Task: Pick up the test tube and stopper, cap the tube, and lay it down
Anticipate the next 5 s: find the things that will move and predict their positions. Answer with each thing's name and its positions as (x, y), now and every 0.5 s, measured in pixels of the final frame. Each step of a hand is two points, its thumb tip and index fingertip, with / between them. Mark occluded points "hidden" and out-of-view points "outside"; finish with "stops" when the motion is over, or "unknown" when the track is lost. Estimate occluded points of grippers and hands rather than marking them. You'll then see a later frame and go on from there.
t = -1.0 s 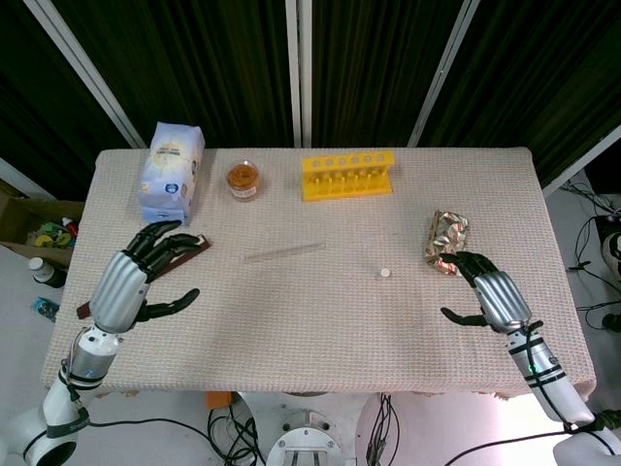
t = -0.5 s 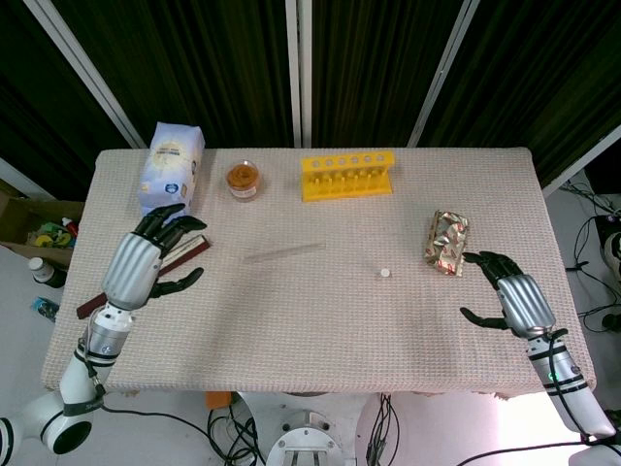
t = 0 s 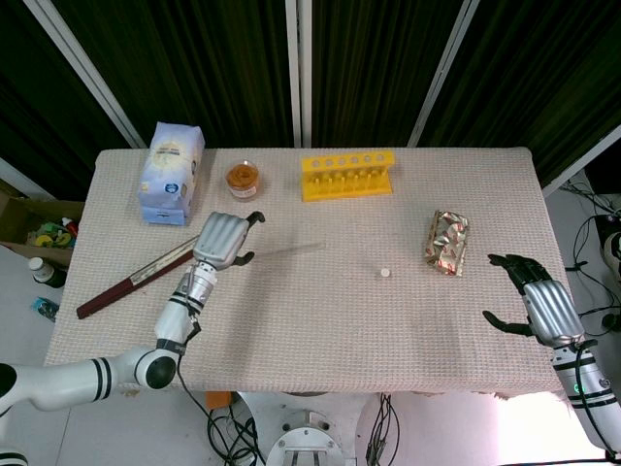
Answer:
clear glass test tube: (284, 252) (284, 252) (284, 252) (282, 249) (278, 248) (268, 264) (272, 275) (273, 275) (272, 275) (269, 273) (255, 265)
small white stopper: (385, 273) (385, 273) (385, 273) (385, 273) (385, 273) (385, 273) (385, 273) (385, 273) (385, 273) (385, 273) (408, 255)
left robot hand: (252, 254)/(263, 220) (279, 262)/(285, 238) (280, 257)/(284, 238) (285, 255)/(289, 242) (287, 252)/(290, 242) (287, 269)/(291, 258) (288, 283)/(292, 273) (289, 283)/(293, 274) (288, 283)/(292, 274) (285, 282)/(289, 272) (282, 271)/(286, 258)
right robot hand: (483, 313)/(488, 256) (480, 310)/(484, 253) (482, 309)/(487, 253) (483, 310)/(489, 253) (484, 310)/(489, 255) (442, 291)/(438, 255) (402, 284)/(397, 262) (392, 280)/(387, 264) (386, 280)/(383, 267) (385, 278)/(384, 267) (409, 262)/(408, 249)

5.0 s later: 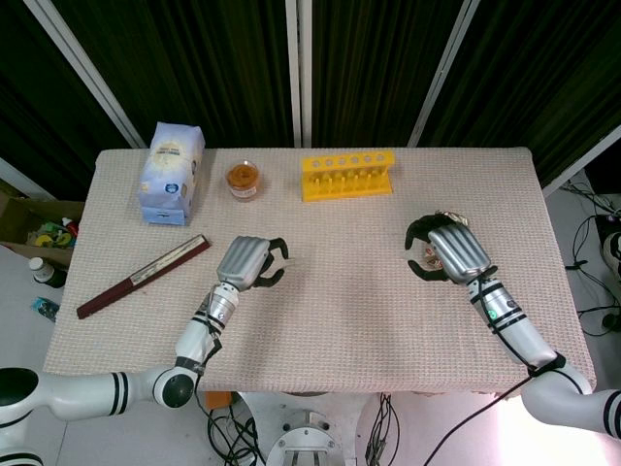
clear glass test tube: (255, 265) (276, 265) (291, 267) (301, 269) (302, 269) (303, 269) (303, 268) (304, 263) (288, 259) (284, 259) (282, 259)
small white stopper: (408, 255) (387, 256) (362, 258) (348, 260) (346, 260) (347, 261) (346, 260) (348, 265) (330, 266) (325, 265) (322, 263)
left robot hand: (282, 271)/(286, 258) (308, 269)/(310, 254) (320, 271)/(323, 256) (327, 273)/(330, 258) (328, 273)/(331, 259) (328, 273)/(331, 260) (326, 273)/(330, 259) (323, 271)/(327, 259) (302, 265)/(306, 254) (289, 262)/(292, 252) (287, 260)/(296, 236)
right robot hand: (409, 262)/(408, 249) (389, 264)/(385, 250) (364, 264)/(360, 251) (350, 267)/(346, 254) (349, 267)/(345, 254) (350, 267)/(346, 254) (349, 266)/(345, 254) (350, 279)/(331, 232) (375, 270)/(360, 217) (419, 267)/(413, 214) (426, 269)/(423, 217)

